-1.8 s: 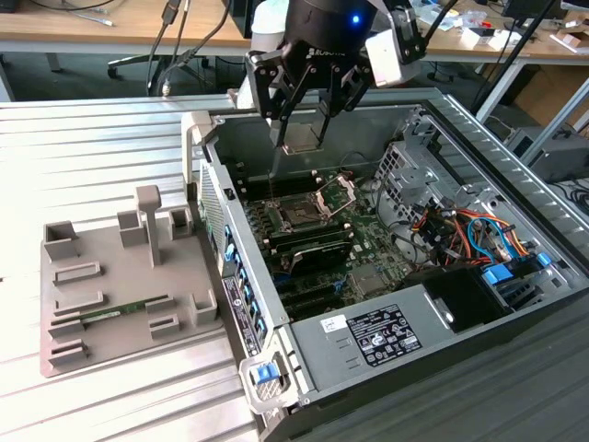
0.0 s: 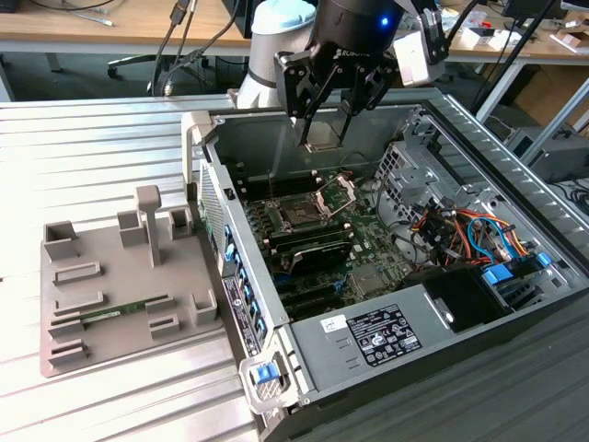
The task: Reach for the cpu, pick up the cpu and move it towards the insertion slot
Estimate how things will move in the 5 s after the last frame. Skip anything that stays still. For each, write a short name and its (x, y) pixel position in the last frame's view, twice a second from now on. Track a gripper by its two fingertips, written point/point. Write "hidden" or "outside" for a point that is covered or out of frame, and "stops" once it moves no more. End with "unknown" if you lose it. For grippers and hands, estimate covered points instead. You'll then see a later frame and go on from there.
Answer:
square silver CPU: (323, 137) (329, 136) (333, 136) (337, 136) (340, 135) (342, 135) (345, 135) (348, 135) (352, 135) (357, 135) (363, 134)
gripper: (334, 136)/(302, 140) (340, 136)/(308, 140) (344, 135)/(313, 139) (347, 135)/(316, 139) (350, 135)/(319, 139) (352, 135)/(321, 139) (355, 135)/(324, 138) (357, 135)/(327, 138) (360, 134)/(329, 138) (362, 134)/(332, 138) (380, 133)/(351, 137)

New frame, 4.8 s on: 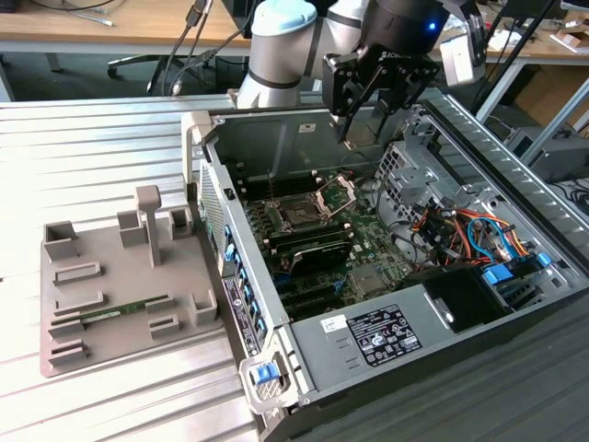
square silver CPU: (360, 134) (367, 134) (373, 134) (379, 133) (384, 133) (387, 133) (390, 132) (393, 132) (396, 132) (399, 132) (402, 132)
gripper: (369, 134)/(339, 138) (382, 133)/(353, 137) (384, 133)/(356, 137) (388, 133)/(359, 136) (391, 133)/(363, 136) (394, 133)/(366, 136) (398, 132)/(370, 136) (401, 132)/(374, 136) (404, 132)/(377, 135) (407, 132)/(380, 135) (409, 132)/(383, 135)

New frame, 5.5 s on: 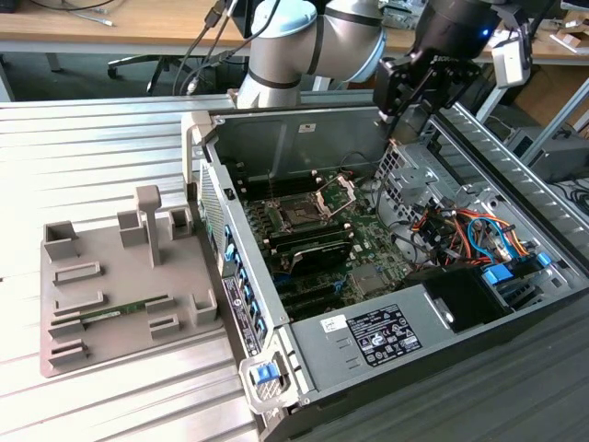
square silver CPU: (405, 132) (407, 131) (410, 131) (413, 131) (416, 131) (419, 131) (421, 132) (424, 132) (426, 132) (429, 132) (431, 132)
gripper: (411, 132)/(385, 135) (413, 132)/(387, 135) (416, 132)/(390, 135) (419, 131)/(394, 135) (422, 131)/(396, 135) (424, 131)/(399, 135) (427, 131)/(402, 134) (429, 131)/(404, 134) (431, 131)/(406, 134) (434, 131)/(409, 134) (436, 131)/(412, 134)

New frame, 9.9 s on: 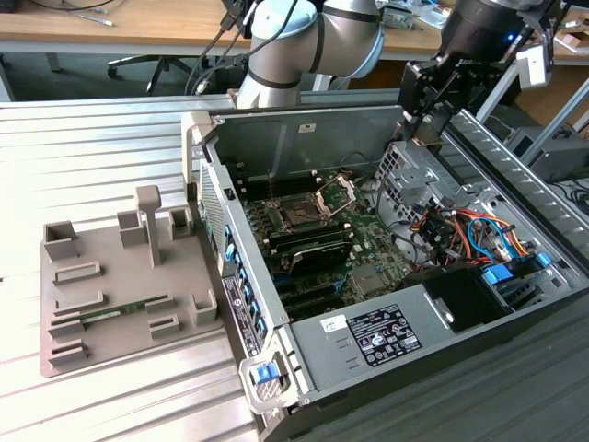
square silver CPU: (426, 133) (424, 133) (421, 134) (418, 134) (412, 134) (407, 134) (399, 135) (384, 136) (376, 137) (371, 137) (370, 134)
gripper: (433, 132)/(408, 135) (430, 132)/(405, 135) (428, 132)/(403, 135) (425, 133)/(400, 136) (421, 133)/(396, 136) (416, 134)/(390, 137) (406, 134)/(380, 138) (391, 136)/(363, 140) (381, 137)/(352, 141) stops

